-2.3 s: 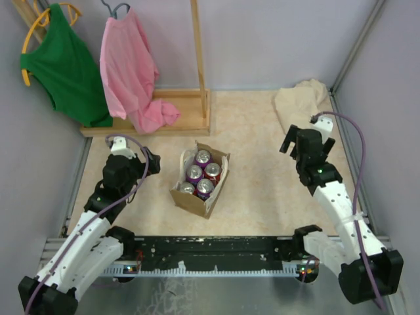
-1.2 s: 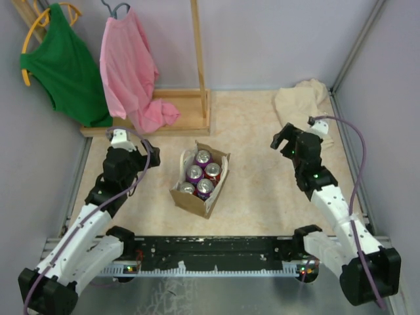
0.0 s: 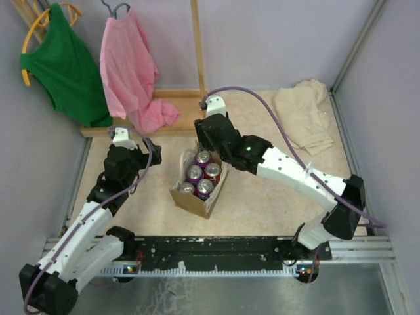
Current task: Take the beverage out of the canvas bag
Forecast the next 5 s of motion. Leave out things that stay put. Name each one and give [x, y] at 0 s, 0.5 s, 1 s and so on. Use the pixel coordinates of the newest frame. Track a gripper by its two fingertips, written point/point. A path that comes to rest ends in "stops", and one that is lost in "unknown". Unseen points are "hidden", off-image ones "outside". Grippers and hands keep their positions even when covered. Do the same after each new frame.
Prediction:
robot's left gripper: [138, 151]/[160, 147] [139, 152]/[161, 148] [139, 152]/[161, 148] [141, 153]/[163, 150] [142, 153]/[163, 150] [142, 153]/[164, 150] stops
robot's right gripper: [201, 136]/[215, 131] [195, 161]/[206, 156] [193, 166]/[209, 160] [196, 162]/[214, 158] [197, 160]/[215, 156] [196, 161]/[213, 157] [195, 161]/[212, 157] [196, 161]/[211, 157] [196, 160]/[211, 157] [197, 159]/[212, 155] [201, 160]/[216, 156]

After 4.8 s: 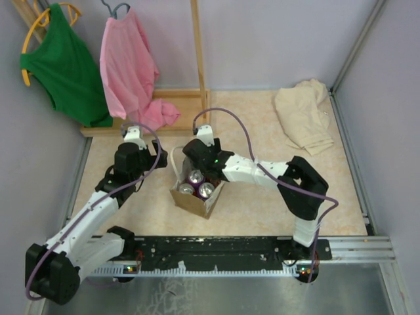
robot's left gripper: [145, 155]/[166, 152] [145, 155]/[167, 153] [146, 156]/[167, 154] [146, 157]/[168, 154] [147, 155]/[168, 153] [144, 154]/[166, 151] [143, 152]/[165, 150] [125, 144]/[149, 139] [120, 144]/[145, 139] [124, 145]/[148, 140] [125, 146]/[150, 141]
robot's right gripper: [198, 159]/[214, 156] [203, 158]/[219, 153] [201, 144]/[218, 139] [207, 125]/[225, 121] [250, 98]/[269, 100] [272, 114]/[289, 117] [265, 134]/[280, 136] [263, 132]/[279, 134] [262, 132]/[278, 135] [261, 135]/[276, 137] [261, 135]/[275, 138]

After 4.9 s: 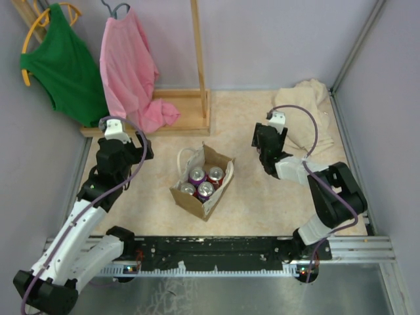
robot's right gripper: [261, 135]/[275, 138] [257, 136]/[279, 139] [261, 102]/[287, 108] [219, 121]/[241, 116] [201, 159]/[218, 150] [205, 176]/[220, 167] [209, 178]/[224, 170] [208, 179]/[223, 171] [207, 182]/[222, 174] stops

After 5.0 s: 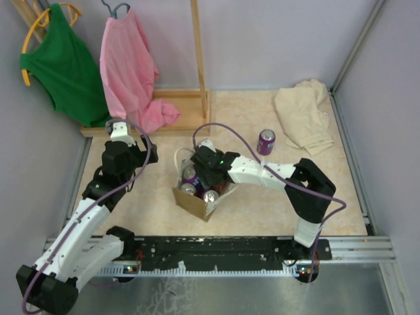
red soda can: [220, 182] hidden hidden hidden [287, 153] [283, 155] [281, 159] stops
purple soda can: [192, 177] [201, 179] stops
robot's right gripper: [208, 183]/[222, 175] [204, 156]/[220, 149] [218, 135]/[236, 128] [274, 114]/[293, 116] [284, 150]/[301, 153] [278, 150]/[293, 154] [275, 156]/[290, 160] [272, 156]/[292, 162] [272, 150]/[295, 155] [247, 129]/[272, 129] [207, 160]/[225, 152]

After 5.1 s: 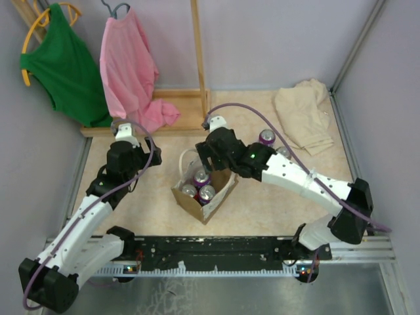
purple soda can: [201, 179] [201, 179] [201, 179] hidden hidden [203, 173] hidden hidden [254, 148] [257, 166] [257, 169]
robot's right gripper: [205, 163]/[224, 154] [192, 182]/[211, 170] [195, 184]/[213, 173] [194, 182]/[208, 174] [196, 181]/[209, 173] [192, 165]/[207, 156] [202, 124]/[221, 116] [249, 106]/[268, 104] [246, 143]/[264, 140] [249, 161]/[265, 159] [250, 163]/[266, 163]

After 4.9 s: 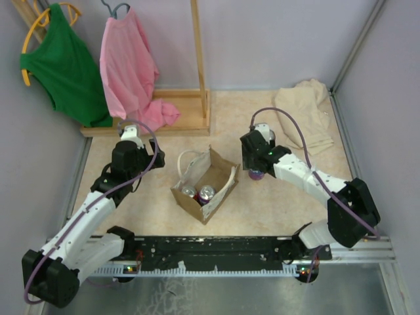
robot's right gripper: [250, 163]/[266, 162] [249, 163]/[269, 162] [243, 140]/[267, 140] [213, 141]/[235, 134] [201, 183]/[218, 171] [206, 196]/[220, 184] [204, 202]/[218, 187] [204, 203]/[217, 190] [204, 202]/[215, 190] [206, 186]/[218, 174] [198, 141]/[215, 130]

